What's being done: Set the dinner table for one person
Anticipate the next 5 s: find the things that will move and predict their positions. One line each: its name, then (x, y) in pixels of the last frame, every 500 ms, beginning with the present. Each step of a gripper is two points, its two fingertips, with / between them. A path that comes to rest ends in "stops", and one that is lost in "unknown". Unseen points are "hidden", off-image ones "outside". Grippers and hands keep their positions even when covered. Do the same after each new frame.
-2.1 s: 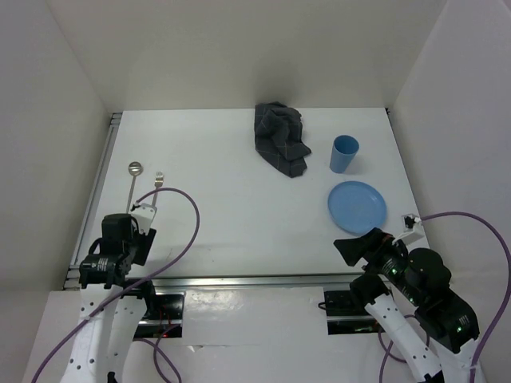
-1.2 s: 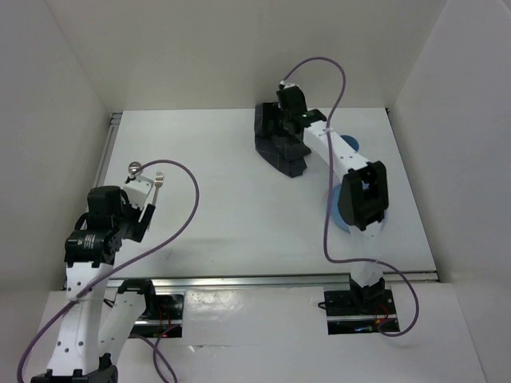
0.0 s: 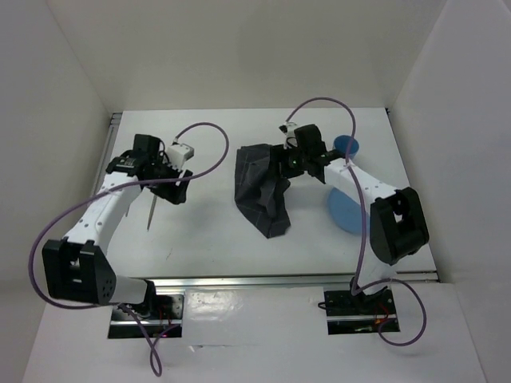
dark checked cloth placemat: (262, 188) (271, 188) (270, 189) (264, 187) (230, 167) (242, 198) (255, 228) (251, 229) (242, 231) (242, 231) (246, 225)
robot's left gripper: (169, 190)/(185, 200) (214, 158)/(229, 164) (239, 169)/(246, 172) (235, 180)/(235, 180) (182, 164)/(182, 164) (160, 175)/(160, 175) (205, 209)/(215, 217) (202, 235)/(202, 235) (224, 196)/(229, 208) (231, 161)/(247, 170) (243, 173)/(245, 174)
robot's right gripper: (267, 175)/(281, 172) (293, 190)/(310, 193) (295, 213)/(312, 220) (294, 227)/(294, 227) (283, 186)/(283, 186) (288, 215)/(288, 215) (303, 237)/(303, 237) (302, 227)/(302, 227) (296, 203)/(296, 203) (297, 208)/(297, 208) (299, 211)/(299, 211)

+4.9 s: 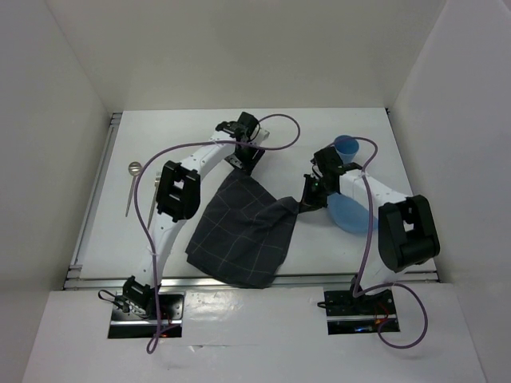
dark checked cloth placemat: (243, 231) (257, 206) (233, 104) (239, 202) (241, 205) (240, 207) (226, 206) (226, 206) (227, 205) (234, 206) (240, 206)
robot's left gripper: (237, 169)/(249, 176) (223, 155)/(223, 155) (178, 91)/(178, 91) (163, 217)/(172, 220) (168, 222)/(176, 226) (170, 217)/(178, 222) (156, 206)/(162, 211) (159, 207)/(166, 211) (164, 193)/(173, 197) (166, 199)/(175, 202) (165, 202)/(174, 205)
robot's right gripper: (298, 211)/(298, 211) (302, 163)/(302, 163) (302, 121)/(302, 121) (294, 233)/(309, 239) (304, 232)/(319, 239) (304, 215)/(304, 215) (315, 242)/(315, 242) (296, 225)/(296, 225) (282, 214)/(282, 214) (297, 214)/(297, 214) (305, 212)/(305, 212)

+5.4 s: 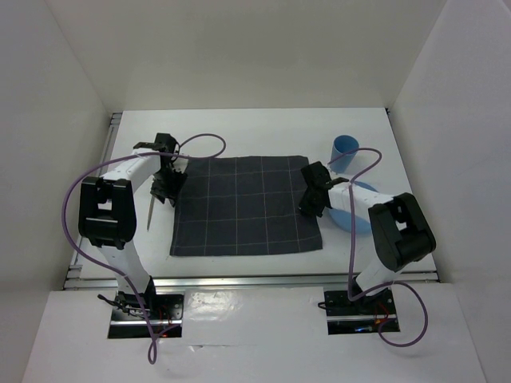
blue plate: (357, 207) (357, 207) (359, 209) (362, 220) (364, 222) (287, 213) (256, 206) (251, 207) stops
metal fork: (155, 199) (155, 199) (155, 199) (155, 199) (155, 199) (155, 199) (154, 199) (153, 199) (153, 199) (153, 199) (167, 201)
robot's left gripper: (165, 202)/(174, 205) (166, 202)/(175, 205) (167, 203)/(176, 206) (167, 203)/(176, 206) (167, 203)/(176, 206) (161, 202)/(170, 204) (144, 200)/(154, 201) (143, 201)/(153, 202) (144, 204)/(154, 205) (151, 200)/(159, 202) (157, 201)/(157, 201)
robot's right gripper: (303, 213)/(303, 213) (316, 196)/(333, 203) (332, 212)/(337, 213) (335, 212)/(340, 213) (341, 213)/(341, 213) (247, 210)/(247, 210) (235, 220)/(235, 220) (230, 223)/(230, 223) (217, 231)/(232, 219) (216, 204)/(238, 196) (225, 205)/(246, 198)

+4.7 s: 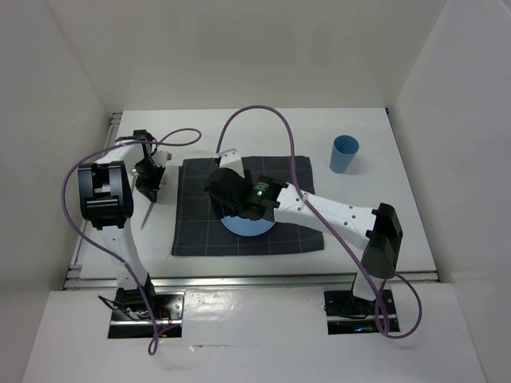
metal fork: (154, 199) (178, 201) (202, 204) (200, 207) stops
metal spoon: (133, 185) (133, 185) (133, 185) hidden hidden hidden (133, 185) (133, 185) (134, 185) (136, 182) (140, 168)
robot's left gripper: (155, 201)/(155, 201) (163, 196)/(163, 196) (202, 201)/(202, 201) (200, 212)/(200, 212) (195, 211)/(202, 210) (187, 191)/(201, 193) (121, 177)/(143, 179) (123, 185)/(140, 185) (135, 188)/(135, 188) (135, 190)/(135, 190) (141, 175)/(141, 175)
robot's right gripper: (220, 207)/(242, 200) (232, 206)/(255, 201) (245, 209)/(268, 206) (254, 209)/(278, 207) (255, 209)/(279, 207) (254, 210)/(279, 207) (251, 213)/(276, 208) (241, 214)/(265, 209) (237, 208)/(262, 203) (236, 211)/(260, 206) (219, 215)/(243, 208)

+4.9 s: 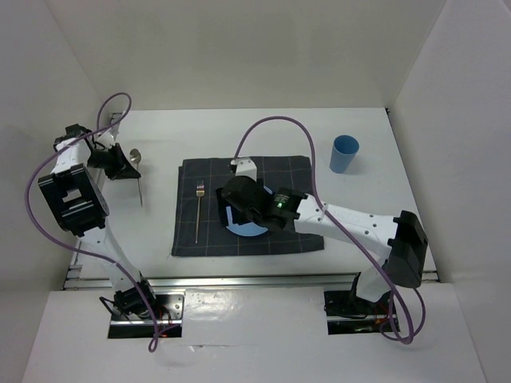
metal spoon: (138, 173) (153, 160) (172, 156) (171, 158) (227, 158) (293, 172) (295, 194) (293, 199) stops
robot's left gripper: (140, 175)/(140, 175) (165, 152)/(165, 152) (174, 158)/(174, 158) (175, 162)/(175, 162) (159, 158)/(168, 155) (144, 162)/(155, 159) stops
robot's right gripper: (221, 215)/(246, 208) (161, 199)/(182, 188) (166, 180)/(181, 176) (171, 187)/(172, 187) (222, 186)/(222, 186) (296, 202)/(296, 202) (292, 216)/(292, 216) (291, 219)/(291, 220) (292, 219)/(295, 222) (295, 219)/(300, 223) (300, 208)/(307, 212)

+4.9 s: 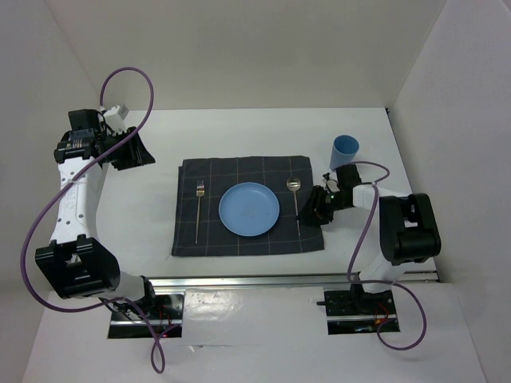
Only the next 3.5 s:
blue cup: (344, 154) (344, 154) (344, 154) (334, 153) (289, 147) (284, 155) stops
robot's left gripper: (144, 162)/(154, 160) (143, 163)/(154, 160) (142, 163)/(153, 161) (142, 164)/(153, 161) (142, 164)/(153, 161) (142, 164)/(153, 161) (142, 164)/(153, 161) (139, 176)/(150, 175)
robot's right gripper: (297, 217)/(303, 221) (347, 138)/(362, 146) (345, 151)/(358, 157) (356, 147)/(356, 147) (299, 139)/(299, 139) (294, 150)/(297, 150) (297, 137)/(321, 139) (354, 182)/(380, 195)

